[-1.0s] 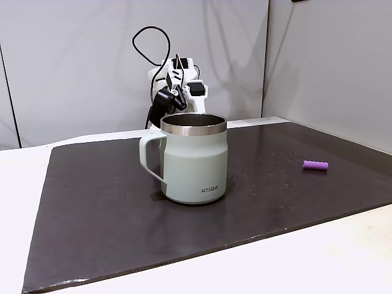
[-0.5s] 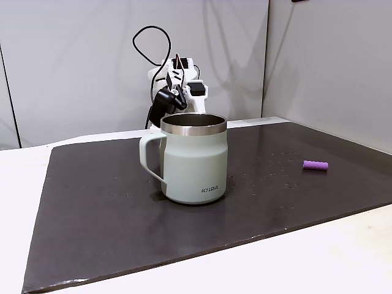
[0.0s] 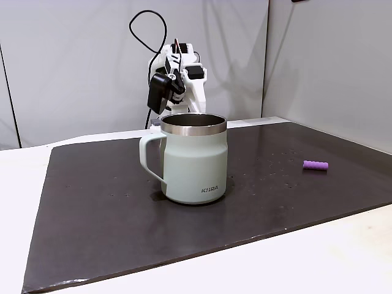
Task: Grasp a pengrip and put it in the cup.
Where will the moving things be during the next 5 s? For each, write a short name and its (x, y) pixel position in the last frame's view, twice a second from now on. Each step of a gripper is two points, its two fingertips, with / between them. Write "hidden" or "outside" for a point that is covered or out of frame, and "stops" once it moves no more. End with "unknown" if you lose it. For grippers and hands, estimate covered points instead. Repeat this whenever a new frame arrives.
purple pen grip: (315, 165) (315, 165) (315, 165) (315, 165) (315, 165) (315, 165) (314, 164) (305, 151) (271, 104) (215, 81) (191, 80)
white robot gripper: (203, 113)/(199, 112) (236, 106)/(232, 104) (271, 115)/(266, 112) (306, 125)/(299, 120) (321, 139)/(312, 131) (318, 161)/(311, 150) (316, 167)/(311, 158) (309, 153)/(306, 149) (276, 106)/(273, 102) (220, 83)/(218, 81) (197, 83)/(194, 80)

